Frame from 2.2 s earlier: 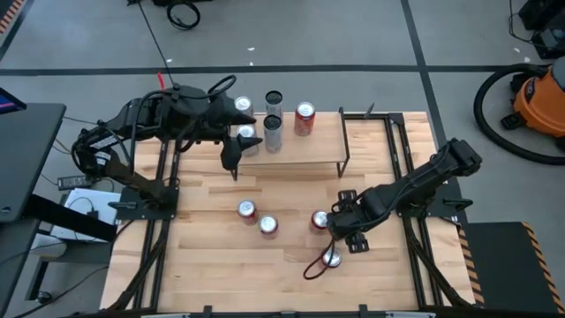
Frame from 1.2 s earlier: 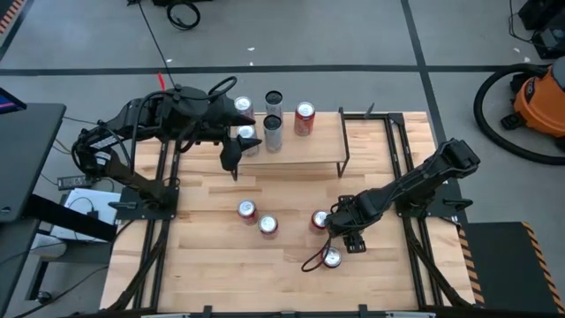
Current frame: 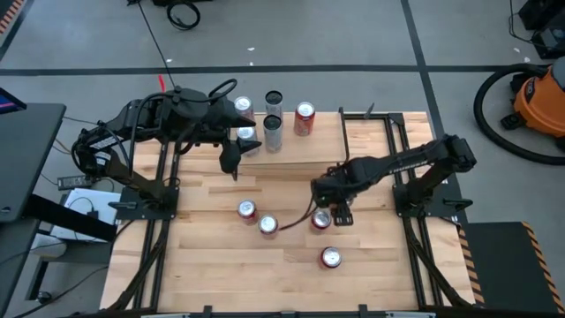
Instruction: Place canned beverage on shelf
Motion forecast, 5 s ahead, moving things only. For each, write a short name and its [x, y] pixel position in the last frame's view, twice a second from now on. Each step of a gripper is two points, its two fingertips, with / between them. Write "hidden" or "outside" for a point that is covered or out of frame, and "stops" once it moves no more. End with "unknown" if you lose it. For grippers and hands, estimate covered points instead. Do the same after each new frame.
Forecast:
robot's left gripper: [256, 125]/[261, 143] [256, 125]/[261, 143] [255, 122]/[261, 140] [254, 115]/[260, 132] [250, 113]/[257, 131] [245, 112]/[252, 130] stops
robot's right gripper: [334, 212]/[331, 196] [329, 197]/[326, 180] [318, 164]/[318, 147] [322, 153]/[322, 137] [313, 152]/[313, 136] [314, 152]/[314, 136] [315, 151]/[315, 134] [311, 147]/[311, 129] [313, 131]/[316, 112] [339, 126]/[346, 107] [335, 145]/[341, 130]

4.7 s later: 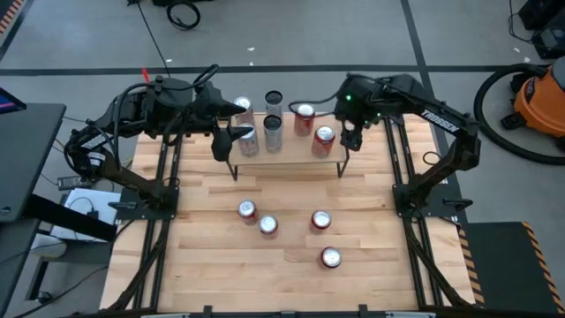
red soda can: [323, 142] [320, 141] [314, 139] [309, 138] [305, 139] stops
robot's left gripper: [246, 111]/[253, 128] [246, 112]/[253, 130] [246, 112]/[253, 130] [246, 112]/[253, 130] [246, 112]/[253, 130] [247, 113]/[253, 132] [251, 111]/[256, 129] [254, 118]/[259, 137] stops
robot's right gripper: [341, 136]/[348, 119] [332, 149]/[338, 135] [322, 148]/[326, 137] [318, 148]/[320, 137] [312, 148]/[313, 137] [322, 161]/[324, 150] [327, 204]/[325, 193] [328, 214]/[328, 201] [324, 226]/[323, 212] [319, 230]/[317, 208] [322, 232]/[318, 210]

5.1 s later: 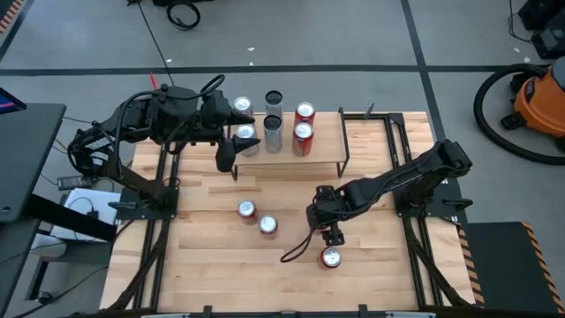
red soda can: [320, 221] hidden hidden hidden [329, 133] [328, 120] [325, 115] stops
robot's left gripper: [255, 121]/[260, 140] [255, 121]/[260, 140] [254, 123]/[259, 142] [251, 124]/[256, 143] [246, 122]/[251, 141] [243, 110]/[249, 129] [241, 103]/[247, 122] stops
robot's right gripper: [321, 233]/[317, 211] [315, 228]/[313, 210] [316, 210]/[314, 192] [320, 176]/[319, 157] [327, 139]/[330, 122] [325, 126]/[328, 110] [321, 121]/[325, 107] [320, 122]/[324, 104] [319, 121]/[322, 102] [319, 122]/[321, 103] [315, 114]/[317, 94]

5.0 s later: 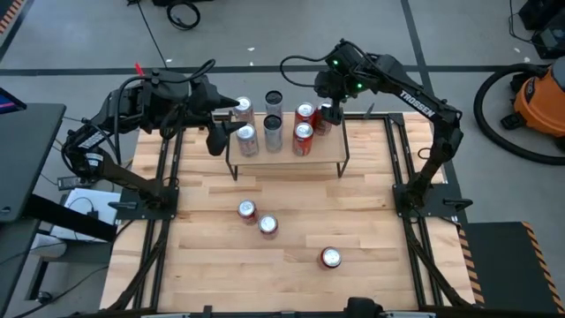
robot's right gripper: [315, 114]/[317, 94] [308, 118]/[311, 97] [307, 121]/[310, 101] [301, 123]/[303, 106] [297, 118]/[299, 102] [298, 120]/[301, 103] [300, 119]/[303, 100] [309, 119]/[313, 98] [331, 111]/[336, 93] [336, 123]/[339, 111] [332, 124]/[333, 117]

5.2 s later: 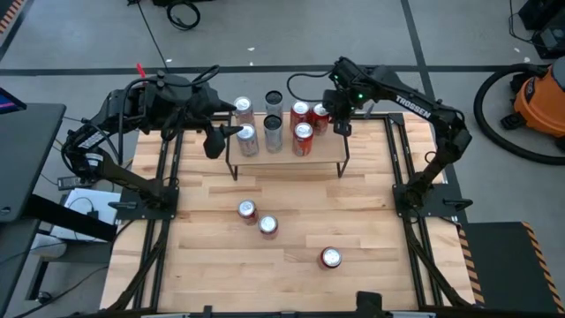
red soda can: [303, 140] [303, 140] [303, 140] [303, 140] [303, 140] [301, 139] [296, 137] [290, 134] stops
red soda can: [320, 118] [316, 118] [311, 118] [308, 117] stops
red soda can: [299, 117] [296, 117] [293, 117] [289, 116] stops
robot's left gripper: [237, 109]/[243, 128] [236, 109]/[243, 128] [236, 110]/[243, 128] [236, 110]/[243, 128] [236, 110]/[242, 128] [236, 110]/[242, 128] [236, 110]/[242, 129] [236, 110]/[242, 129] [236, 111]/[242, 129] [239, 109]/[245, 128] [246, 140]/[252, 160]
robot's right gripper: [329, 123]/[329, 118] [322, 120]/[322, 115] [324, 121]/[324, 116] [315, 119]/[316, 114] [326, 130]/[326, 126] [314, 148]/[314, 143] [305, 143]/[306, 138] [299, 138]/[300, 134] [296, 139]/[297, 134] [304, 157]/[305, 152] [313, 205]/[312, 197]

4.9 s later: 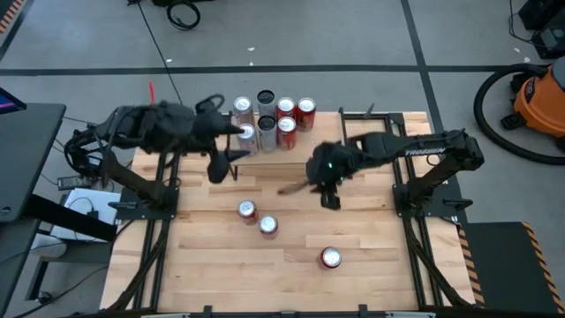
red soda can: [330, 258] [330, 258] [330, 258] hidden hidden hidden hidden hidden hidden [318, 208] [320, 188]
robot's left gripper: [245, 131]/[251, 150] [247, 149]/[253, 169] [244, 170]/[246, 192] [240, 183]/[240, 206] [239, 183]/[240, 206] [238, 182]/[238, 205] [238, 182]/[238, 205] [238, 182]/[238, 205] [238, 182]/[238, 205] [238, 179]/[239, 202] [241, 170]/[243, 192]
robot's right gripper: [310, 192]/[310, 186] [322, 235]/[321, 218] [323, 263]/[324, 245] [328, 272]/[328, 250] [330, 269]/[326, 247] [330, 269]/[326, 248] [326, 266]/[324, 246] [321, 261]/[318, 242] [318, 246]/[316, 228] [319, 217]/[319, 200] [319, 183]/[320, 165]

